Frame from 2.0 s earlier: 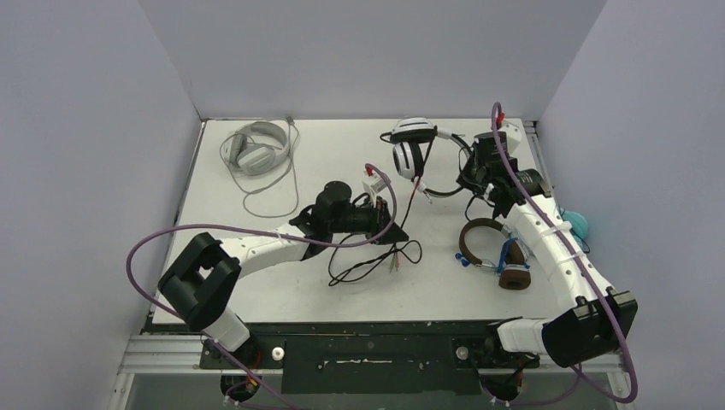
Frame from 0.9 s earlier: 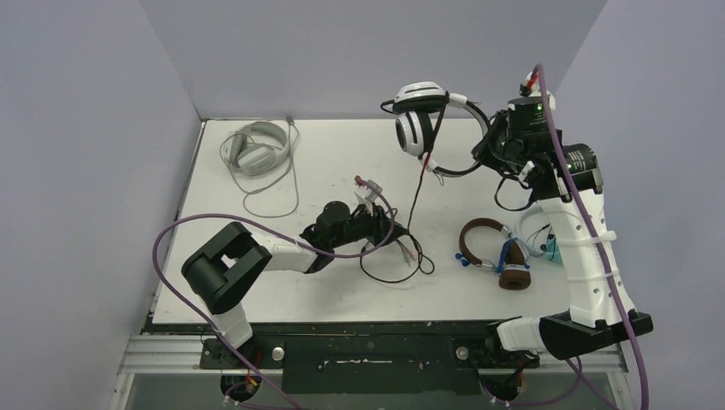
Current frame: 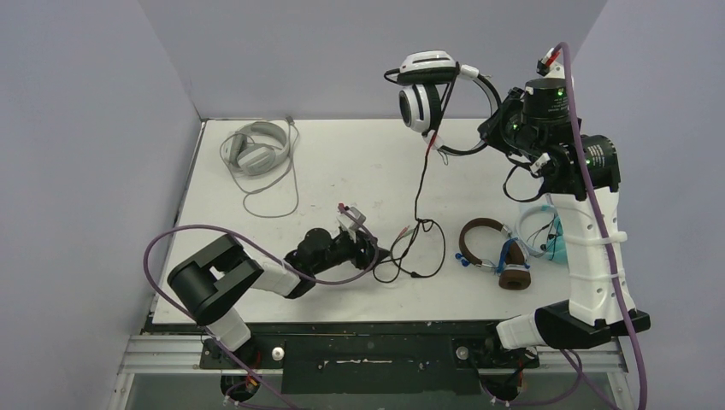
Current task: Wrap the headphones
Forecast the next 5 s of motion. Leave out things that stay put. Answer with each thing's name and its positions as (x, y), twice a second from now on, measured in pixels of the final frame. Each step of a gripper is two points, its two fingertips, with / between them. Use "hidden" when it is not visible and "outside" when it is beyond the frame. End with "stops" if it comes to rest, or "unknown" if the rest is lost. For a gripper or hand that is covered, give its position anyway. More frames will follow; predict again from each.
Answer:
black and white headphones: (443, 104) (442, 108) (442, 108) (442, 107) (458, 98) (475, 90) (476, 91) (470, 97) (465, 98) (458, 100) (449, 110)
robot's left gripper: (379, 240)/(390, 251) (385, 217)/(398, 231) (405, 211)/(416, 224) (413, 230)/(417, 235) (363, 236)/(365, 237) (304, 221)/(305, 220) (244, 237)/(263, 217) (239, 200)/(266, 176) (315, 187)/(342, 194) (370, 192)/(389, 213) (385, 198)/(386, 199)
robot's right gripper: (481, 127)/(486, 129) (480, 131)/(484, 133) (479, 131)/(483, 133) (480, 130)/(484, 132) (486, 125)/(491, 127) (514, 116)/(519, 119) (519, 119)/(523, 122) (508, 124)/(512, 127) (503, 125)/(508, 128) (496, 126)/(500, 129) (490, 130)/(494, 132)

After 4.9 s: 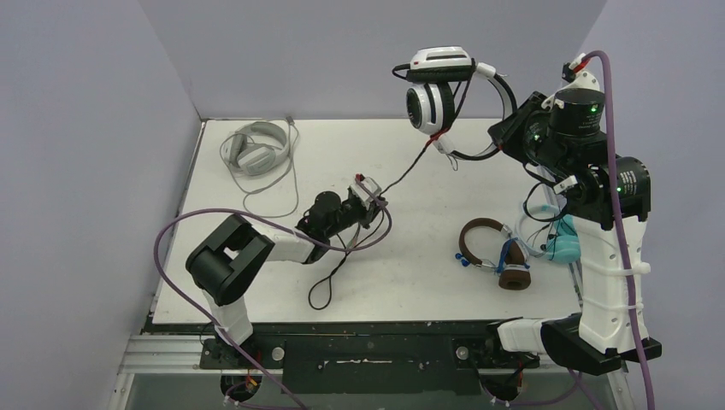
black and white headphones: (454, 102) (410, 170) (403, 206) (396, 242) (417, 234) (426, 209) (429, 181) (429, 153) (433, 134) (447, 95) (441, 96)
robot's left gripper: (385, 199)/(387, 201) (370, 186)/(371, 186) (372, 176)/(373, 177) (365, 163)/(366, 163) (378, 178)/(379, 179) (394, 190)/(395, 191) (413, 232)/(414, 234) (413, 234)/(416, 239) (416, 237)/(419, 242) (409, 234)/(414, 239) (359, 208)/(361, 209)
robot's right gripper: (491, 129)/(496, 131) (445, 180)/(449, 181) (411, 250)/(414, 249) (432, 254)/(436, 253) (464, 231)/(468, 230) (475, 213)/(480, 214) (466, 191)/(470, 193) (466, 173)/(470, 175) (472, 158)/(477, 160) (488, 115)/(493, 117) (484, 115)/(489, 117)

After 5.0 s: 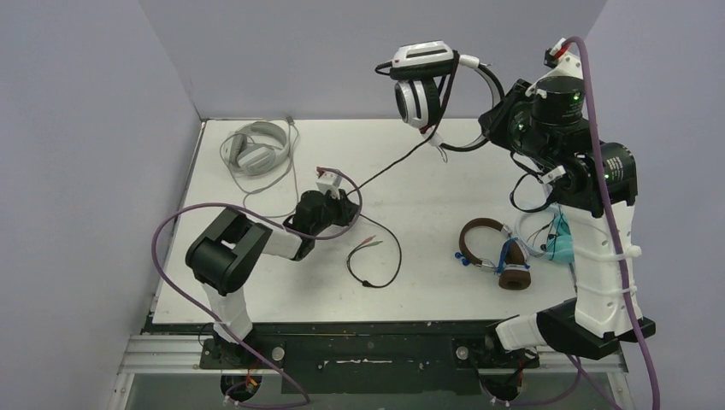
black and white headphones: (441, 96) (397, 181) (405, 193) (413, 204) (421, 216) (425, 195) (428, 173) (425, 154) (423, 142) (425, 136) (425, 136)
robot's left gripper: (357, 206)/(359, 207) (341, 180)/(342, 180) (345, 155)/(347, 155) (352, 159)/(353, 159) (367, 182)/(368, 183) (392, 201)/(393, 202) (412, 237)/(414, 238) (413, 234)/(415, 237) (405, 227)/(409, 231) (383, 238)/(389, 244) (365, 219)/(385, 243)
robot's right gripper: (482, 117)/(487, 119) (433, 183)/(437, 182) (398, 258)/(401, 256) (426, 250)/(430, 248) (464, 213)/(468, 212) (474, 199)/(478, 200) (469, 185)/(473, 187) (459, 177)/(463, 179) (459, 164)/(464, 166) (463, 158)/(467, 160) (463, 158)/(467, 160)

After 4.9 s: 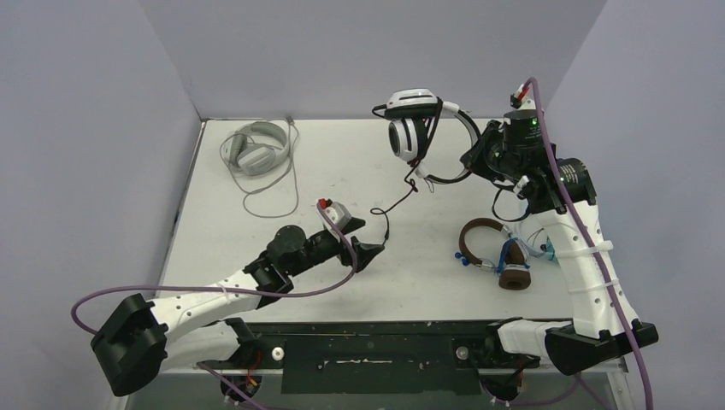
black and white headphones: (425, 136) (427, 131) (435, 116) (439, 110) (437, 111) (431, 116) (424, 122) (411, 162) (389, 232) (371, 269) (394, 241)
robot's left gripper: (366, 222)/(384, 245) (381, 202)/(395, 218) (361, 205)/(364, 207) (289, 203)/(317, 196) (347, 185)/(372, 203) (392, 172)/(410, 197) (395, 196)/(398, 199) (373, 190)/(374, 190) (379, 189)/(380, 189) (381, 184)/(382, 185) (375, 182)/(376, 182)
robot's right gripper: (463, 158)/(467, 160) (463, 155)/(468, 157) (474, 137)/(478, 139) (482, 130)/(486, 133) (474, 136)/(479, 138) (470, 138)/(474, 140) (466, 139)/(470, 141) (447, 172)/(451, 172) (422, 229)/(425, 228) (407, 263)/(411, 261) (438, 240)/(442, 239)

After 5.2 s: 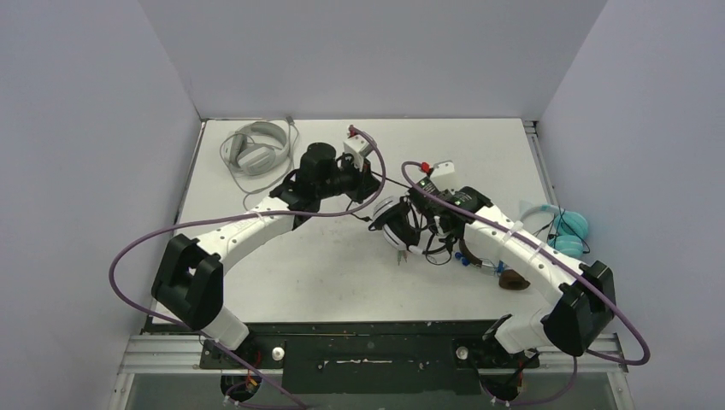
black and white headphones: (407, 225) (408, 216) (381, 233) (388, 229) (400, 213) (409, 193) (416, 173) (412, 155) (415, 132) (427, 116) (429, 113)
robot's left gripper: (381, 184)/(382, 185) (374, 179)/(375, 180) (375, 144)/(376, 144) (368, 147)/(369, 148) (364, 151)/(365, 152) (380, 183)/(381, 184) (401, 208)/(403, 210) (409, 232)/(410, 234) (399, 234)/(408, 242) (398, 218)/(415, 242) (388, 206)/(410, 225)
robot's right gripper: (455, 223)/(460, 223) (455, 216)/(460, 216) (429, 230)/(433, 229) (437, 231)/(441, 230) (445, 217)/(449, 217) (453, 197)/(458, 197) (451, 189)/(455, 190) (447, 181)/(451, 182) (456, 150)/(461, 151) (473, 133)/(478, 134) (475, 131)/(480, 133)

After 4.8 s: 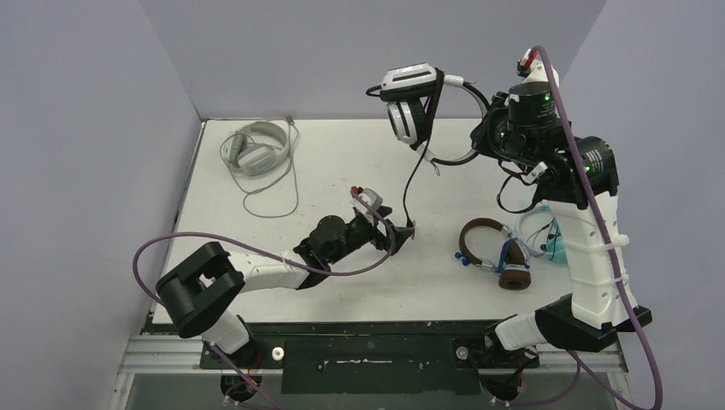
black and white headphones: (429, 113) (429, 112) (423, 120) (417, 129) (410, 143) (398, 184) (386, 225) (369, 249) (371, 259) (377, 255) (382, 246)
robot's left gripper: (393, 210)/(414, 228) (394, 202)/(414, 230) (407, 204)/(422, 234) (417, 211)/(421, 218) (384, 195)/(386, 196) (383, 195)/(384, 197) (379, 194)/(380, 196) (372, 190)/(374, 194) (370, 210)/(375, 215) (361, 218)/(365, 220) (372, 209)/(375, 211)
robot's right gripper: (474, 133)/(479, 134) (475, 131)/(480, 133) (473, 131)/(478, 133) (470, 132)/(475, 133) (458, 156)/(462, 156) (426, 208)/(430, 207) (418, 232)/(420, 230) (404, 254)/(407, 252) (411, 254)/(415, 252) (423, 248)/(426, 247) (431, 235)/(435, 234)

